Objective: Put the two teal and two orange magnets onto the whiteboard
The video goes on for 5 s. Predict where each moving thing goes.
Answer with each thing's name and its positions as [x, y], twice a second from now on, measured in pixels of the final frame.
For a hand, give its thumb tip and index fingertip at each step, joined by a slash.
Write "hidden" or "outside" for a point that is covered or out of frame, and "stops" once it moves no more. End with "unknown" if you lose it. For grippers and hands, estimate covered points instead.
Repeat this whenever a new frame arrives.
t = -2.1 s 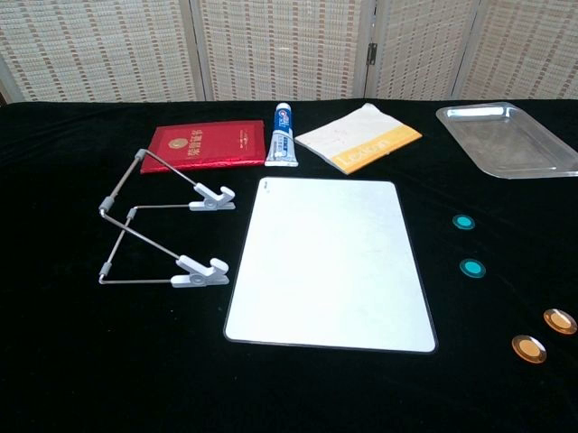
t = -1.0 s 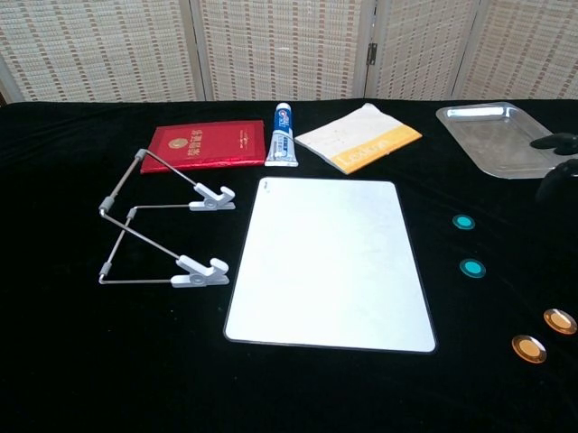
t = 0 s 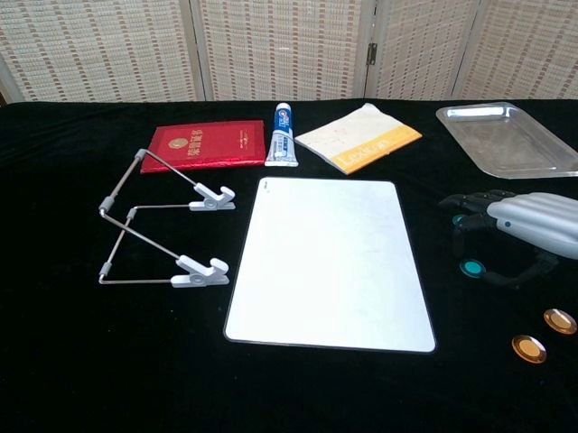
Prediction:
teal round magnet: [472, 268] [472, 268] [442, 263] [384, 271] [320, 292] [312, 295] stops
teal round magnet: [463, 222] [463, 222] [463, 222] hidden hidden [463, 222] [463, 222] [463, 222] [462, 217] [459, 210] [400, 243]
five-fingered robot hand: [485, 276]/[459, 255] [484, 279]/[461, 258] [454, 274]/[431, 254] [404, 269]/[370, 237] [356, 268]/[305, 214] [457, 207]/[420, 173] [485, 215]/[459, 195] [478, 228]/[457, 214] [473, 226]/[452, 211] [470, 220]/[449, 203] [412, 253]/[386, 236]

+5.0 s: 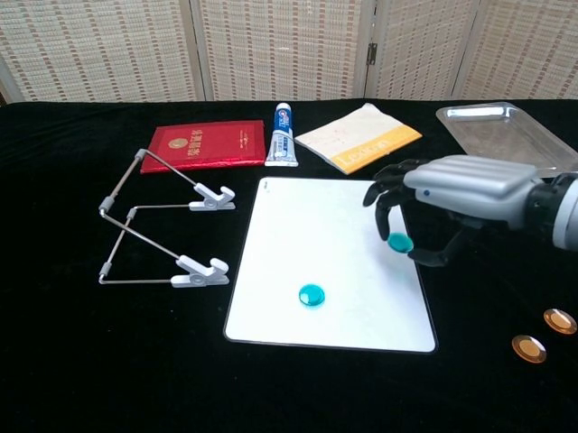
teal round magnet: [400, 243] [361, 288] [352, 301] stops
orange round magnet: [560, 321] [560, 321] [560, 321] [560, 321] [560, 321] [560, 321] [560, 321] [557, 318] [527, 289] [411, 223] [339, 213]
five-fingered robot hand: [412, 253]/[386, 236] [374, 296]/[343, 277] [373, 298]/[324, 266] [467, 270]/[426, 240] [561, 297]/[526, 268] [576, 326]/[546, 298] [576, 333]/[544, 306] [573, 332]/[542, 306] [541, 303]/[510, 279] [421, 235]/[397, 218] [351, 215]/[327, 191]

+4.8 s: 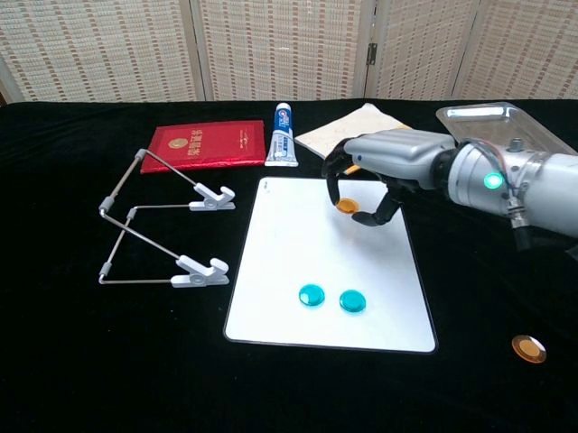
orange round magnet: [347, 206] [326, 224] [322, 228] stops
orange round magnet: [529, 349] [529, 349] [529, 349] [529, 349] [529, 349] [529, 349] [528, 349] [534, 348] [482, 270] [416, 228] [366, 218]
five-fingered robot hand: [356, 216]/[336, 202] [344, 213]/[314, 174] [446, 233]/[408, 204] [551, 295]/[506, 264] [570, 342]/[521, 312] [555, 358]/[512, 330] [552, 364]/[510, 338] [553, 361]/[518, 335] [498, 282]/[466, 261] [429, 239]/[402, 221] [377, 227]/[355, 213]

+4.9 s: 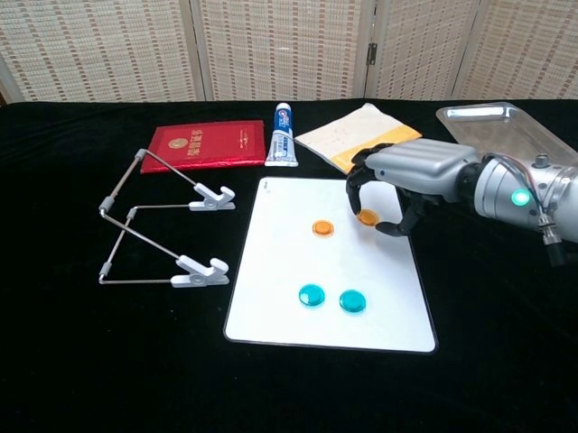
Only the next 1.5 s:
orange round magnet: [368, 217] [359, 220] [350, 232] [350, 232]
five-fingered robot hand: [379, 226]/[357, 212] [370, 229]/[350, 215] [365, 229]/[333, 207] [427, 170]/[387, 124]

